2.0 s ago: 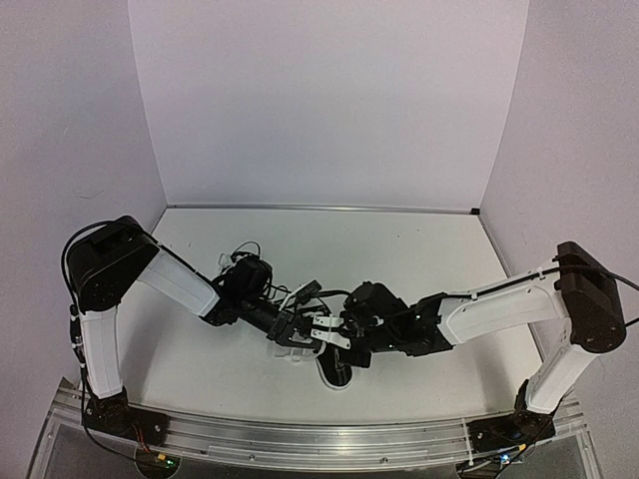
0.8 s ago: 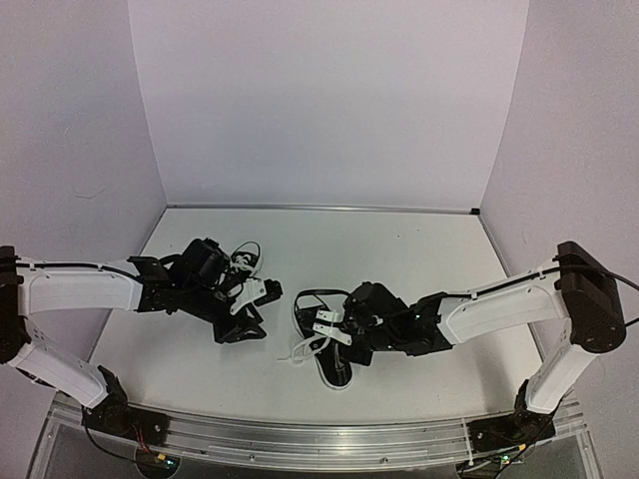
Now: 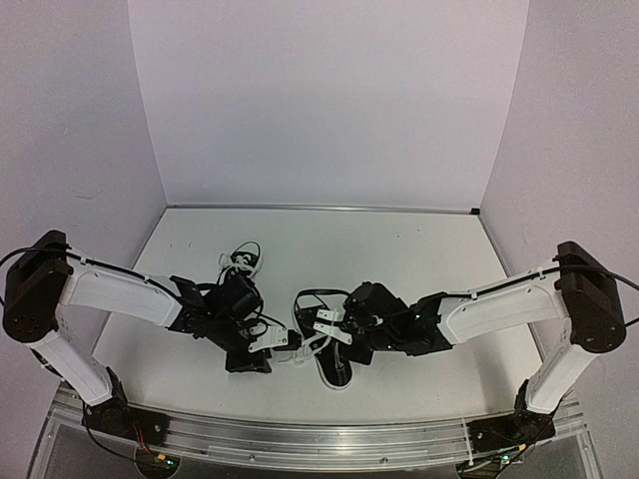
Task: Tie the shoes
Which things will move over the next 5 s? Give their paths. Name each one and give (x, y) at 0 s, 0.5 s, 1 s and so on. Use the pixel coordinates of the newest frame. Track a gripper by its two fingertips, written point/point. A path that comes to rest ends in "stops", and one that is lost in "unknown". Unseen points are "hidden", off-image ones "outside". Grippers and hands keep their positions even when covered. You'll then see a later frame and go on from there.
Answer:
black canvas sneaker: (323, 341) (323, 341) (323, 341) (323, 341) (323, 341) (323, 341) (323, 341) (312, 344) (297, 347) stops
white shoelace: (310, 343) (310, 343) (310, 343) (310, 334) (315, 328) (316, 327) (318, 326) (316, 325) (313, 324) (311, 325) (308, 323)
left gripper: (269, 372)/(271, 357) (280, 371)/(282, 358) (280, 366)/(283, 358) (252, 349)/(255, 345) (244, 345)/(247, 340) (275, 351)/(277, 344) (286, 345)/(289, 341) (279, 337)/(282, 334) (267, 329)/(270, 326) (259, 333)/(262, 330) (256, 321)/(259, 318)
right gripper: (338, 354)/(337, 350) (338, 353)/(337, 349) (338, 353)/(338, 349) (351, 340)/(351, 336) (361, 330)/(361, 326) (360, 335)/(360, 331) (361, 333)/(361, 329) (367, 323)/(367, 319) (375, 311)/(376, 307) (373, 306)/(374, 302) (357, 297)/(358, 293)

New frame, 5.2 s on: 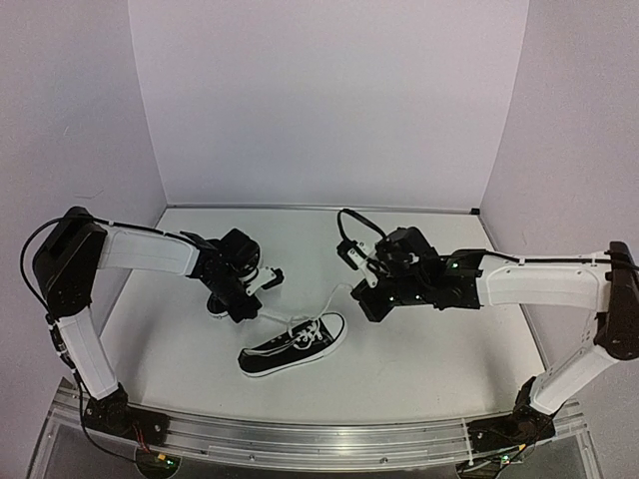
black canvas sneaker: (294, 347) (292, 348) (291, 349) (299, 351) (301, 350) (303, 339) (318, 328) stops
white shoelace: (307, 322) (305, 325) (304, 329) (304, 332) (307, 332) (313, 321) (312, 308) (310, 294) (311, 301) (314, 309) (316, 313)
left gripper: (255, 316)/(258, 313) (261, 329)/(264, 326) (269, 347)/(272, 344) (274, 347)/(277, 344) (283, 346)/(286, 343) (299, 333)/(302, 330) (294, 328)/(297, 324) (258, 282)/(259, 278) (225, 291)/(225, 287) (211, 311)/(211, 307) (212, 318)/(212, 314)
right gripper: (351, 294)/(352, 290) (337, 327)/(338, 323) (327, 340)/(327, 336) (334, 334)/(335, 330) (323, 361)/(323, 357) (324, 345)/(325, 341) (342, 313)/(342, 309) (380, 277)/(381, 272) (410, 286)/(411, 282) (426, 305)/(427, 301) (433, 316)/(434, 312)

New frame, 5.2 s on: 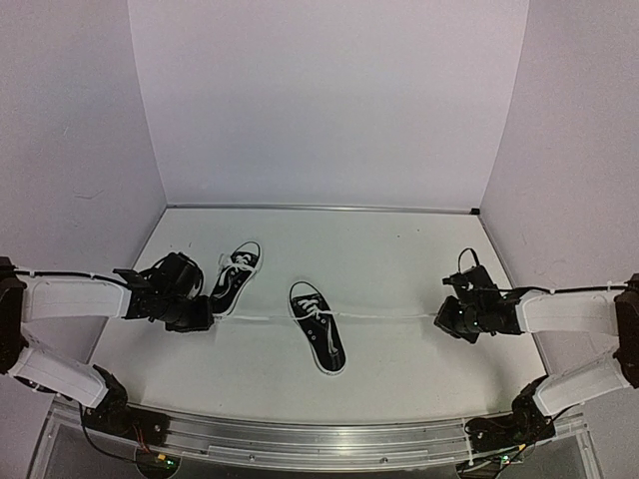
left gripper: (213, 320)/(213, 316) (229, 299)/(239, 285) (234, 281)/(246, 264) (242, 296)/(254, 284) (260, 316)/(271, 308) (276, 330)/(285, 325) (280, 329)/(288, 324) (305, 306)/(309, 302) (312, 295)/(314, 292) stops
right gripper: (435, 320)/(436, 316) (412, 290)/(413, 285) (376, 314)/(379, 308) (346, 346)/(348, 337) (338, 338)/(340, 329) (343, 317)/(347, 309) (355, 311)/(357, 302) (371, 312)/(373, 302) (376, 321)/(378, 311) (371, 324)/(372, 315) (358, 313)/(359, 307)

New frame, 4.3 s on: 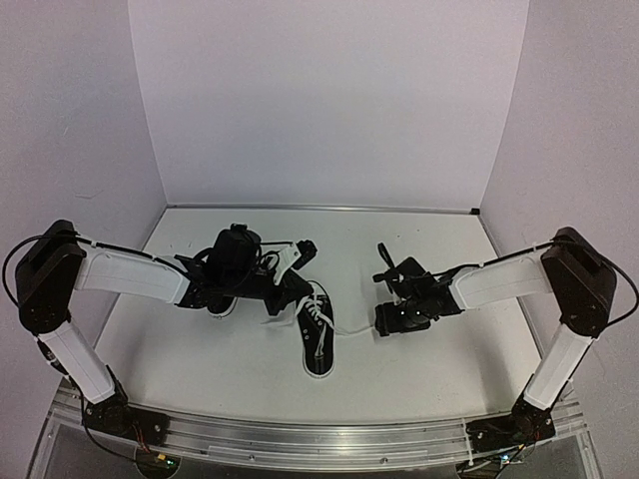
white shoelace: (318, 316) (317, 315) (316, 315) (316, 314) (314, 306) (307, 310) stops
left gripper: (312, 292)/(313, 289) (311, 293)/(313, 290) (311, 294)/(313, 291) (310, 298)/(312, 295) (304, 306)/(306, 303) (302, 306)/(304, 303) (301, 304)/(303, 301) (301, 303)/(303, 300) (302, 297)/(304, 294) (304, 296)/(305, 293) (306, 294)/(307, 290)
right gripper: (375, 327)/(376, 318) (363, 316)/(364, 310) (350, 306)/(351, 301) (345, 298)/(345, 294) (319, 243)/(320, 239) (294, 257)/(296, 252) (318, 285)/(321, 281) (330, 267)/(330, 262) (322, 288)/(322, 284) (308, 303)/(308, 298) (304, 297)/(304, 293)

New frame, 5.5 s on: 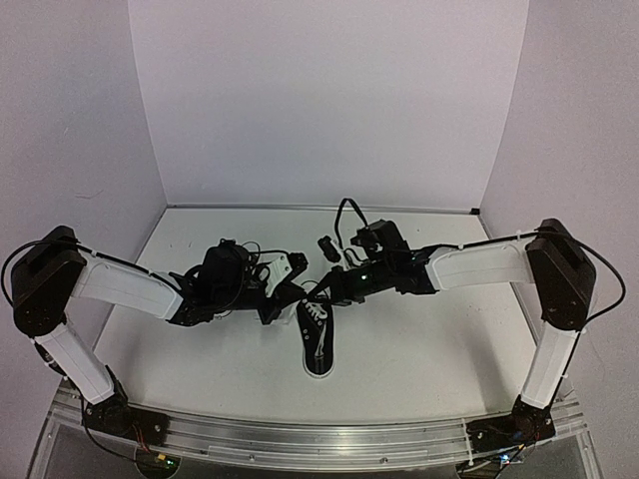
white shoelace: (306, 308) (305, 308) (305, 307) (305, 307) (305, 307) (305, 305) (303, 307) (306, 316) (314, 323) stops
left gripper: (306, 295)/(307, 292) (289, 280)/(295, 274) (281, 277)/(290, 269) (282, 291)/(290, 282) (285, 289)/(289, 284) (275, 274)/(278, 271) (260, 297)/(263, 294) (282, 342)/(285, 339) (326, 350)/(322, 342) (347, 340)/(336, 326) (293, 299)/(277, 279)
right gripper: (307, 298)/(307, 294) (314, 298)/(314, 295) (318, 298)/(318, 295) (318, 298)/(318, 295) (318, 298)/(318, 295) (318, 298)/(318, 295) (319, 297)/(319, 295) (319, 293)/(319, 290) (320, 290)/(320, 287) (318, 291)/(318, 288) (300, 300)/(300, 297)

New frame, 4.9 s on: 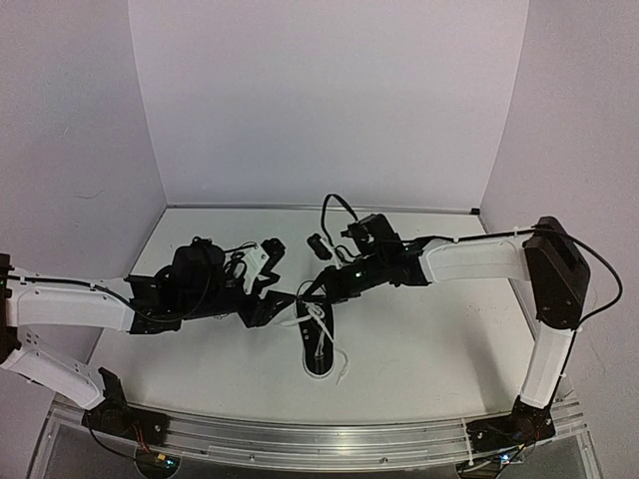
left gripper: (296, 297)/(280, 276) (285, 307)/(267, 290) (302, 310)/(286, 293) (306, 315)/(292, 301) (306, 314)/(293, 301) (302, 314)/(291, 302) (300, 314)/(292, 306) (306, 321)/(296, 312) (311, 327)/(300, 318) (315, 328)/(305, 318) (320, 328)/(311, 318)
right gripper: (301, 299)/(301, 296) (298, 302)/(298, 298) (317, 301)/(316, 296) (320, 304)/(317, 299) (313, 309)/(311, 304) (316, 311)/(314, 306) (317, 307)/(315, 304) stops

